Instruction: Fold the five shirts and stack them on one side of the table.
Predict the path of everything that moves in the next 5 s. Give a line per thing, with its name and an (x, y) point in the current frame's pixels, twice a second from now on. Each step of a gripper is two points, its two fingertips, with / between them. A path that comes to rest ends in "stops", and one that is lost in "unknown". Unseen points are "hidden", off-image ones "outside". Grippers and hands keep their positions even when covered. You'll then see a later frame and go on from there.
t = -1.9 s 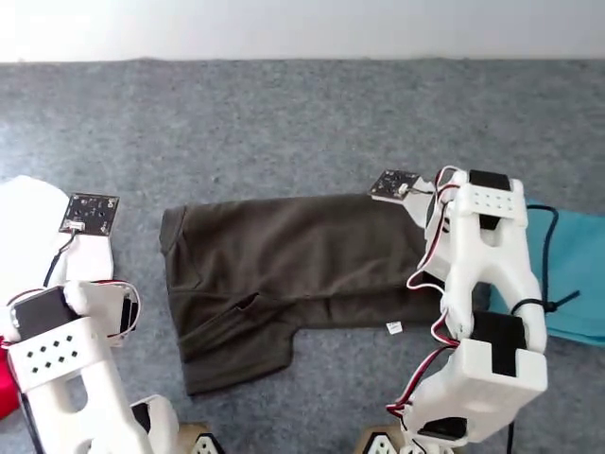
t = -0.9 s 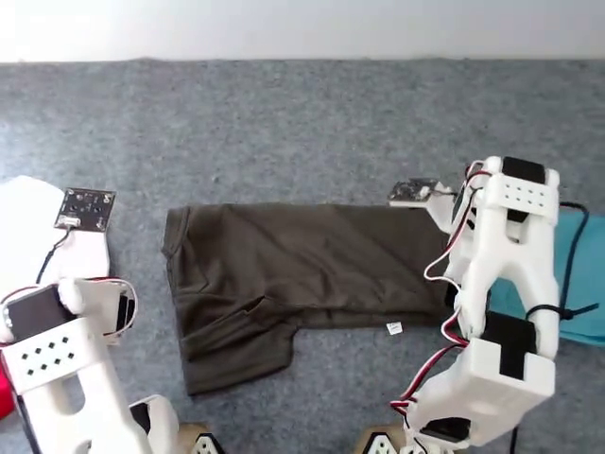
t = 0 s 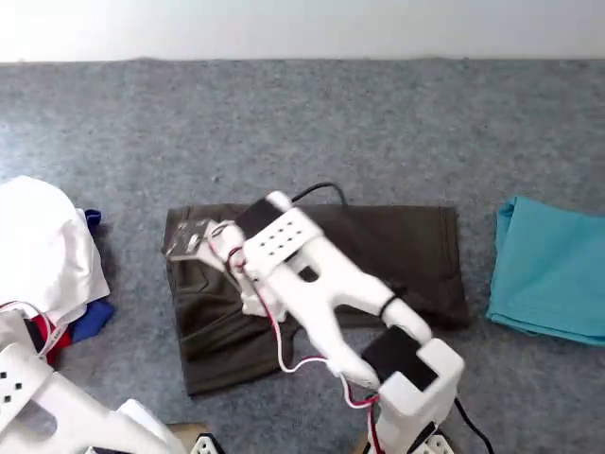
right gripper: (257, 301)/(270, 285) (240, 307)/(253, 294) (232, 313)/(241, 302) (242, 330)/(249, 321) (234, 326)/(247, 306) (221, 338)/(233, 314) (213, 353)/(224, 327) (208, 370)/(218, 344) (205, 382)/(213, 360) (206, 380)/(209, 372) (210, 354)/(214, 346)

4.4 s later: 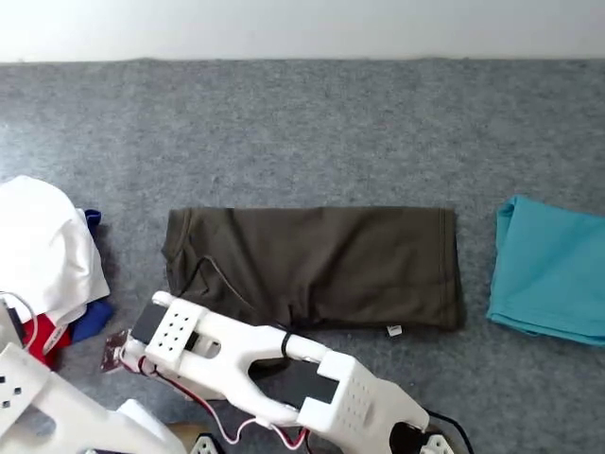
dark brown shirt: (301, 280) (302, 282) (308, 272) (312, 267) stops
left gripper: (2, 319)/(11, 314) (2, 319)/(11, 314) (1, 317)/(10, 313) (1, 317)/(9, 312) (1, 317)/(9, 312) (1, 317)/(9, 312) (1, 317)/(9, 312) (1, 317)/(9, 312) (8, 306)/(19, 301) (34, 285)/(45, 282) (40, 281)/(51, 278)
right gripper: (205, 383)/(209, 376) (207, 368)/(211, 360) (221, 297)/(226, 291) (240, 252)/(246, 247) (236, 249)/(245, 241) (254, 261)/(267, 249) (250, 264)/(264, 251) (243, 262)/(257, 248) (287, 242)/(305, 231) (375, 246)/(396, 239) (406, 258)/(429, 254)

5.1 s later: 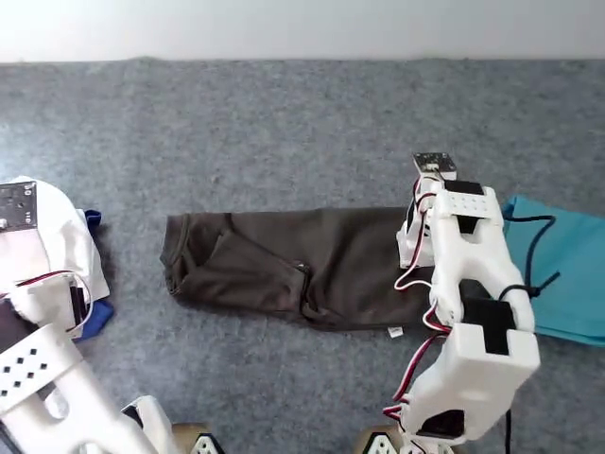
dark brown shirt: (313, 266) (312, 267) (295, 264) (267, 261) (247, 257) (244, 258) (244, 260) (243, 262) (242, 265) stops
left gripper: (40, 281)/(51, 278) (40, 281)/(51, 278) (37, 279)/(49, 277) (34, 278)/(45, 274) (33, 277)/(44, 273) (33, 277)/(44, 273) (33, 277)/(44, 273) (33, 277)/(44, 273) (33, 277)/(44, 273) (33, 277)/(44, 273) (27, 286)/(38, 281)
right gripper: (409, 260)/(432, 257) (417, 262)/(427, 260) (376, 236)/(384, 233) (286, 234)/(293, 230) (223, 231)/(230, 226) (237, 228)/(244, 222) (268, 225)/(275, 220) (262, 235)/(269, 229) (232, 252)/(238, 246) (202, 269)/(207, 262) (189, 264)/(196, 257)

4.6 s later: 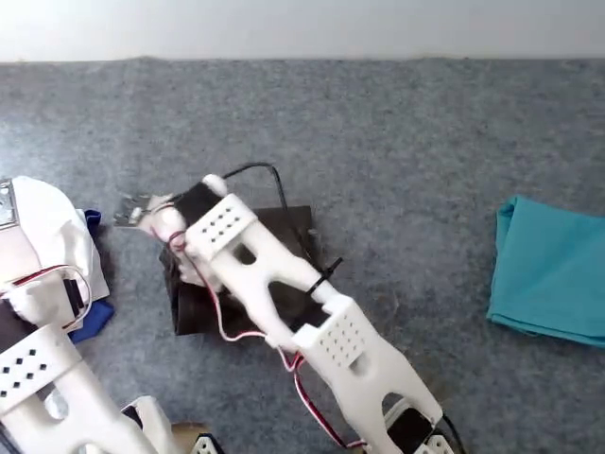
dark brown shirt: (240, 268) (239, 268) (238, 268) (238, 268) (238, 268) (238, 268) (238, 268) (238, 268) (238, 268) (251, 266) (305, 261)
left gripper: (33, 277)/(44, 273) (25, 288)/(36, 283) (17, 299)/(27, 293) (11, 303)/(21, 298) (7, 307)/(16, 301) (2, 310)/(11, 305) (2, 310)/(11, 305) (2, 310)/(11, 305) (2, 310)/(11, 305) (2, 309)/(12, 303) (7, 301)/(17, 295)
right gripper: (196, 272)/(201, 266) (188, 262)/(194, 255) (180, 251)/(187, 244) (174, 262)/(182, 253) (169, 278)/(178, 268) (164, 294)/(174, 282) (194, 208)/(211, 197) (238, 277)/(263, 270) (238, 289)/(265, 280) (269, 278)/(284, 269) (348, 245)/(358, 232)

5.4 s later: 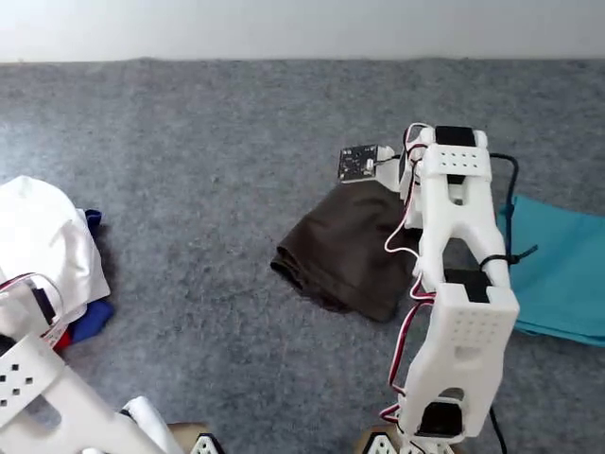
right gripper: (408, 224)/(415, 209) (402, 205)/(413, 191) (373, 212)/(388, 199) (339, 226)/(357, 215) (304, 239)/(327, 230) (275, 253)/(297, 243) (324, 212)/(347, 210) (340, 215)/(369, 222) (346, 218)/(382, 234) (353, 228)/(381, 240) (362, 232)/(374, 237)

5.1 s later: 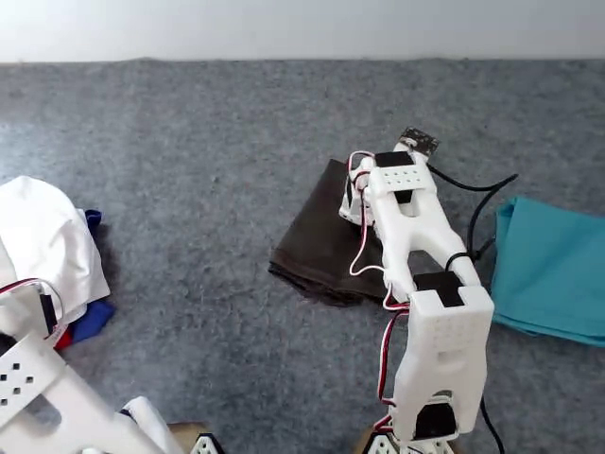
dark brown shirt: (355, 236) (357, 238) (440, 240) (529, 237) (545, 247) (550, 255) stops
white shirt: (42, 253) (42, 253) (42, 253) (42, 253) (42, 253) (42, 253) (42, 253) (42, 253) (42, 253) (47, 243) (69, 212)
left gripper: (20, 298)/(31, 293) (20, 298)/(31, 293) (20, 298)/(32, 294) (23, 299)/(34, 295) (23, 299)/(34, 295) (23, 299)/(34, 295) (21, 298)/(36, 296) (19, 294)/(44, 297) (23, 277)/(59, 287) (52, 245)/(64, 248) (111, 191)/(122, 193)
right gripper: (364, 233)/(372, 236) (375, 234)/(384, 236) (434, 225)/(443, 227) (532, 233)/(541, 235) (559, 241)/(567, 243) (566, 250)/(579, 252) (546, 261)/(568, 263) (515, 279)/(539, 279) (482, 300)/(503, 297) stops

